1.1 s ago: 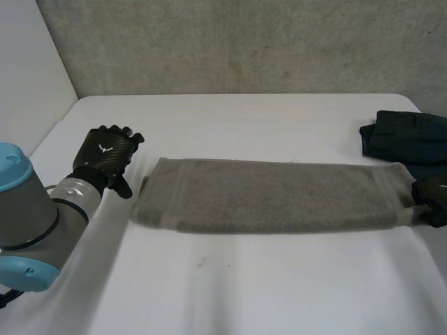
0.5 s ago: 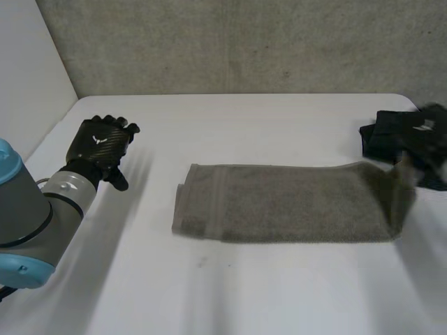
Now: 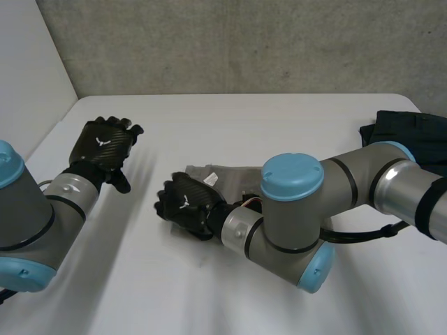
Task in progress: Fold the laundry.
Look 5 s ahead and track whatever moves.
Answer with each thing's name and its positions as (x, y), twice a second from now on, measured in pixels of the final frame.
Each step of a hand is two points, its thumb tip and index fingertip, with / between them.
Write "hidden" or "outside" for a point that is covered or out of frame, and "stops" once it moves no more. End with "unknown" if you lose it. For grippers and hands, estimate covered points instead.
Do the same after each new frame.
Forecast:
gray towel: (251, 204) (251, 204) (256, 205) (231, 202) (233, 207) (232, 208) (231, 208) (231, 208) (241, 202) (253, 195) (260, 191)
left black-gloved robot hand: (126, 191)/(141, 131) (203, 199)/(223, 137) (186, 224)/(204, 171) (152, 193)/(166, 132) (206, 209)/(222, 148) (205, 231)/(217, 174) (199, 185)/(227, 115) (198, 181)/(232, 110) stops
right black-gloved robot hand: (174, 225)/(159, 211) (295, 222)/(273, 165) (325, 226)/(314, 195) (195, 225)/(174, 203) (252, 211)/(236, 159) (271, 221)/(251, 168) (258, 239)/(234, 177) (242, 248)/(220, 199) (255, 236)/(236, 193) (275, 219)/(259, 179) (290, 216)/(273, 175)

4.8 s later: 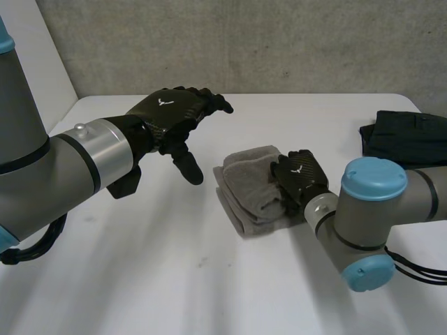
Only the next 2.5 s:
gray towel: (260, 191) (260, 191) (257, 186) (269, 174) (372, 78) (416, 91)
right black-gloved robot hand: (288, 209)/(273, 171) (293, 228)/(273, 180) (286, 213)/(267, 170) (298, 189)/(284, 159) (397, 90)/(391, 58) (443, 100)/(441, 74)

